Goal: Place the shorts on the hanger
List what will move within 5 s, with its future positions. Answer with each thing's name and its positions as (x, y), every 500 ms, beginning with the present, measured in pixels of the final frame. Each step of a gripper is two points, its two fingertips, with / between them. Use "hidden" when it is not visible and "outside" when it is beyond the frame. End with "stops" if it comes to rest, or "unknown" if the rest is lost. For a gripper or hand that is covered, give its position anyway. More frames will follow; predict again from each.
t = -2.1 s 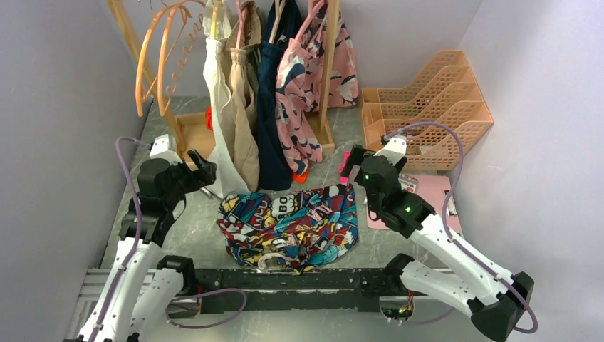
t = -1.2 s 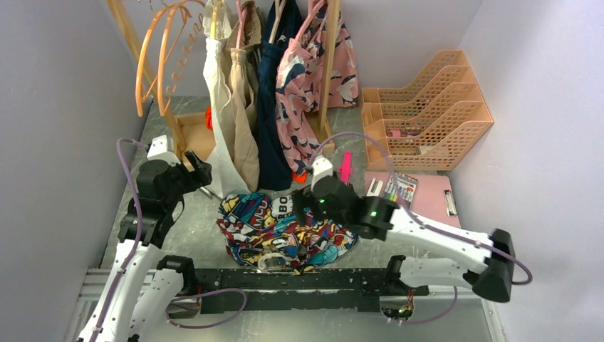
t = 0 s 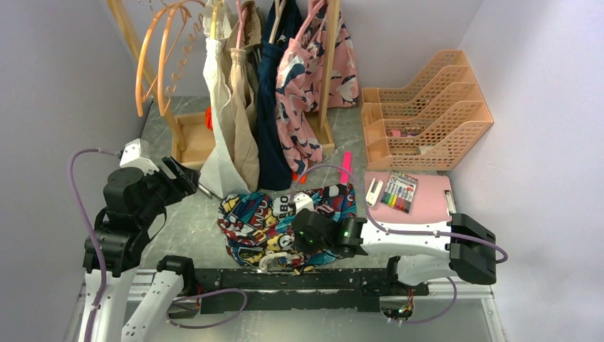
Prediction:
robot's left gripper: (177, 180)/(198, 172) (213, 184)/(229, 183) (228, 195)/(246, 197) (272, 209)/(295, 221) (275, 196)/(300, 207) (276, 196)/(298, 211) (283, 206)/(283, 206) (257, 198)/(257, 198) (247, 199)/(247, 199) (245, 201)/(246, 201) (249, 205)/(272, 209)
robot's right gripper: (296, 243)/(297, 242) (314, 180)/(314, 180) (316, 189)/(316, 189) (314, 190)/(314, 190) (304, 199)/(304, 199) (300, 206)/(300, 206) (297, 214)/(307, 201) (310, 217)/(327, 214) (304, 240)/(316, 239) (312, 222)/(312, 222) (335, 203)/(335, 203)

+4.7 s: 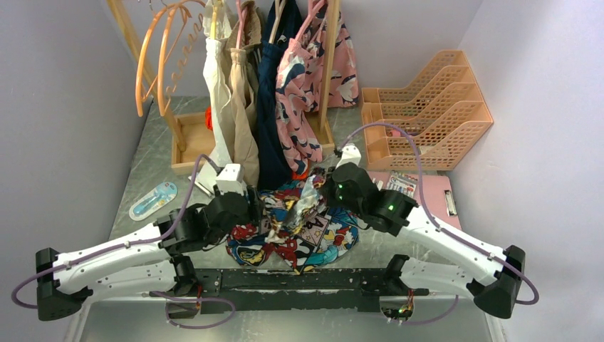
colourful comic-print shorts: (293, 224) (293, 228) (293, 228) (293, 228) (293, 228) (293, 228) (293, 228) (292, 211) (289, 219) (289, 226) (288, 227)
robot's left gripper: (244, 201)/(263, 203) (260, 204)/(281, 212) (289, 205)/(309, 219) (287, 216)/(301, 226) (283, 208)/(293, 214) (278, 202)/(299, 214) (282, 208)/(298, 219) (282, 174)/(282, 174) (242, 164)/(242, 164) (254, 193)/(254, 194) (258, 200)/(258, 200)
robot's right gripper: (322, 189)/(322, 189) (338, 212)/(338, 212) (338, 209)/(338, 209) (341, 205)/(341, 205) (343, 195)/(343, 195) (343, 200)/(343, 200) (344, 200)/(344, 200) (342, 174)/(342, 174) (332, 188)/(332, 188) (326, 210)/(340, 211) (325, 228)/(332, 231)

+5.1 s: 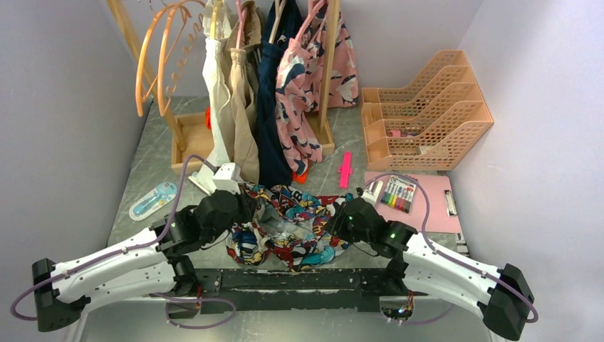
colourful comic-print shorts: (288, 227) (288, 227) (292, 224) (292, 224) (292, 225) (292, 225) (297, 185) (297, 176) (291, 153) (291, 200) (288, 207)
robot's left gripper: (257, 200)/(257, 200) (255, 201)/(255, 201) (248, 204)/(269, 208) (266, 206)/(285, 219) (269, 222)/(287, 242) (265, 223)/(276, 235) (275, 146)/(275, 146) (250, 161)/(250, 161) (227, 113)/(227, 113) (251, 190)/(251, 190) (246, 218)/(246, 218)
robot's right gripper: (324, 227)/(331, 230) (324, 219)/(330, 222) (329, 194)/(329, 194) (343, 196)/(343, 196) (344, 197)/(344, 197) (344, 196)/(344, 196) (355, 121)/(355, 121) (354, 146)/(354, 146) (360, 78)/(360, 78) (334, 172)/(334, 172) (320, 191)/(321, 191)

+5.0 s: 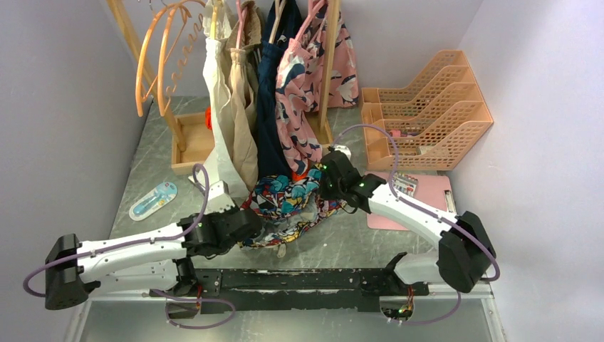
robot's left gripper: (245, 219)/(245, 219) (242, 222)/(243, 222) (243, 219)/(243, 219) (237, 213)/(262, 209) (260, 221)/(281, 234) (272, 233)/(292, 255) (267, 228)/(286, 249) (265, 223)/(281, 239) (266, 227)/(285, 250) (265, 229)/(282, 251) (269, 223)/(271, 224)
robot's right gripper: (319, 191)/(320, 191) (316, 197)/(328, 198) (319, 212)/(327, 212) (333, 195)/(333, 195) (342, 194)/(342, 194) stops

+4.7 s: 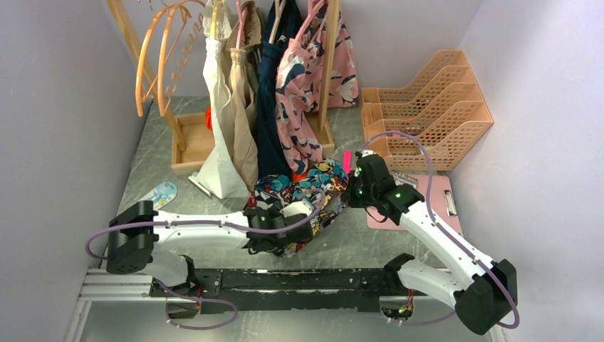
colourful comic-print shorts: (293, 207) (297, 191) (296, 176) (289, 155) (292, 141) (287, 159) (287, 198) (287, 212) stops
robot's left gripper: (265, 224)/(276, 236) (267, 216)/(267, 216) (225, 125)/(226, 125) (228, 91)/(229, 92) (216, 99)/(217, 99) (212, 111)/(212, 111) (237, 195)/(237, 195) (238, 220)/(238, 220) (238, 223)/(238, 222) (238, 223)/(239, 223) (231, 222)/(251, 217)
robot's right gripper: (343, 198)/(343, 198) (342, 182)/(342, 182) (364, 112)/(364, 112) (369, 93)/(369, 93) (390, 87)/(390, 87) (376, 96)/(376, 96) (343, 168)/(343, 168) (327, 184)/(329, 185) (325, 194)/(338, 195) (314, 185)/(325, 186) (327, 188)/(327, 188)

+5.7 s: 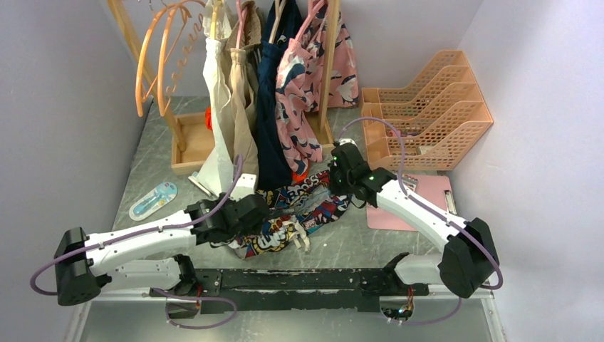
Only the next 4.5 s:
colourful comic-print shorts: (286, 215) (285, 215) (283, 203) (280, 175) (277, 164) (286, 176) (296, 210) (300, 231) stops
robot's left gripper: (234, 218)/(257, 221) (238, 212)/(253, 215) (244, 215)/(246, 215) (243, 168)/(243, 168) (203, 125)/(203, 125) (182, 115)/(182, 115) (246, 148)/(247, 148) (259, 199)/(260, 199) (249, 203)/(261, 205) (216, 167)/(243, 167)
robot's right gripper: (331, 187)/(331, 187) (333, 191)/(333, 191) (335, 190)/(335, 190) (344, 141)/(344, 141) (365, 111)/(365, 111) (392, 114)/(392, 114) (344, 144)/(344, 144) (336, 195)/(336, 195) (331, 201)/(337, 203) (322, 191)/(345, 194)

